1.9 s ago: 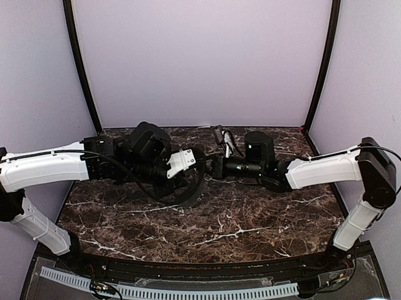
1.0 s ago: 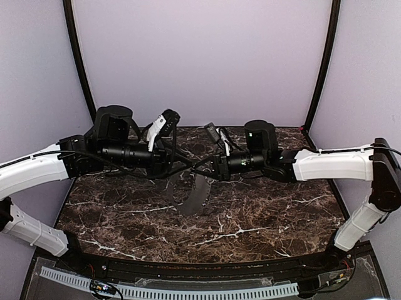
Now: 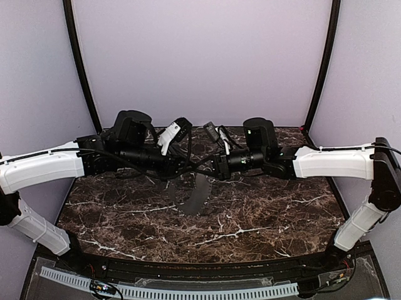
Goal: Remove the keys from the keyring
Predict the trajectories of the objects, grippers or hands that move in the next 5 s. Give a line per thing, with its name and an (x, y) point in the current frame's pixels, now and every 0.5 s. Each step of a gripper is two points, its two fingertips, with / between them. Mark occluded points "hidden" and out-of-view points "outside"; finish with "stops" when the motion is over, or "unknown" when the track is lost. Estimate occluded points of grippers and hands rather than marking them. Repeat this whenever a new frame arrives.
flat gray metal ring plate with small keyrings: (190, 193) (190, 193) (190, 184) (187, 184) (182, 185) (179, 185) (177, 186) (178, 187) (181, 189) (181, 190) (184, 192)
robot's left gripper: (192, 163)/(195, 166) (193, 164)/(194, 165) (189, 169)/(190, 169) (185, 168)/(185, 168) (184, 168)/(185, 168) (185, 171)/(185, 171) (185, 171)/(186, 171) (184, 172)/(185, 172) (184, 173)/(184, 173) (185, 176)/(186, 176) (185, 180)/(185, 180)
robot's right gripper: (193, 168)/(193, 168) (194, 168)/(194, 167) (205, 167)/(208, 163) (193, 176)/(198, 169) (184, 196)/(189, 191) (182, 187)/(191, 182) (181, 181)/(190, 177) (186, 180)/(186, 179) (188, 186)/(188, 186) stops

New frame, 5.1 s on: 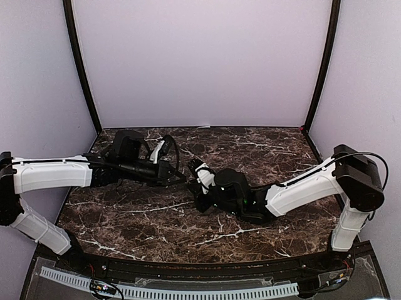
flat gray metal ring plate with small keyrings: (185, 193) (187, 196) (186, 196) (187, 198) (188, 199) (193, 198) (194, 197) (195, 196) (196, 196) (196, 196) (191, 199)
robot's left gripper: (185, 180)/(185, 180) (186, 183)/(187, 183) (187, 186)/(187, 186) (186, 196)/(186, 196) (181, 196)/(182, 196) (166, 178)/(171, 179) (180, 182)/(185, 184) (186, 176)/(192, 179) (187, 176)/(192, 179) (188, 178)/(189, 179) (185, 182)/(185, 183)
robot's right gripper: (189, 185)/(189, 184) (191, 186)/(191, 186) (192, 185)/(192, 185) (193, 173)/(193, 173) (187, 172)/(188, 172) (189, 178)/(189, 178) (189, 177)/(189, 177) (188, 176)/(189, 176) (189, 176)/(190, 176) (189, 176)/(190, 176) (189, 180)/(189, 180)

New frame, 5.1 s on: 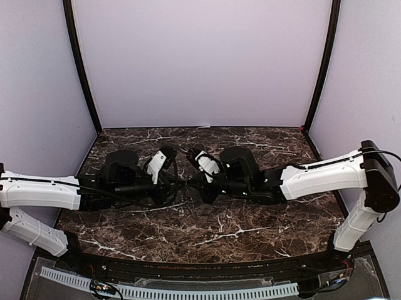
flat gray metal ring plate with small keyrings: (190, 199) (190, 199) (189, 208) (186, 214) (191, 209) (191, 209) (190, 212) (206, 215) (225, 218) (229, 218) (229, 217)
robot's left gripper: (184, 183)/(184, 183) (180, 181)/(180, 182) (182, 185)/(182, 186) (187, 188)/(187, 188) (186, 186)/(186, 187) (185, 187)/(185, 188) (185, 188)/(185, 188) (179, 181)/(182, 193) (181, 199)/(186, 209) (196, 204)/(204, 209) (205, 204)/(214, 209)
robot's right gripper: (189, 181)/(189, 181) (188, 183)/(188, 183) (187, 198)/(187, 198) (188, 204)/(188, 202) (212, 193)/(211, 182) (194, 193)/(193, 185) (189, 190)/(189, 190) (193, 195)/(193, 195) (207, 195)/(208, 194) (237, 203)/(246, 200) (233, 200)/(242, 198)

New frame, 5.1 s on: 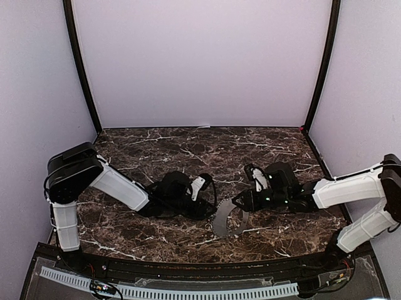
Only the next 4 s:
flat gray metal ring plate with small keyrings: (229, 217) (230, 219) (220, 206) (206, 190) (175, 197) (171, 202) stops
robot's left gripper: (208, 204)/(216, 210) (214, 213)/(214, 213) (213, 200)/(214, 200) (189, 179)/(189, 180) (158, 191)/(158, 191) (147, 190)/(159, 191) (135, 181)/(150, 181) (103, 164)/(118, 159) (75, 167)/(94, 159)
robot's right gripper: (233, 200)/(242, 198) (234, 197)/(243, 195) (233, 197)/(241, 190) (236, 198)/(244, 192) (218, 227)/(230, 218) (218, 231)/(230, 219) (231, 227)/(245, 217) (230, 187)/(247, 182) (300, 148)/(315, 153)

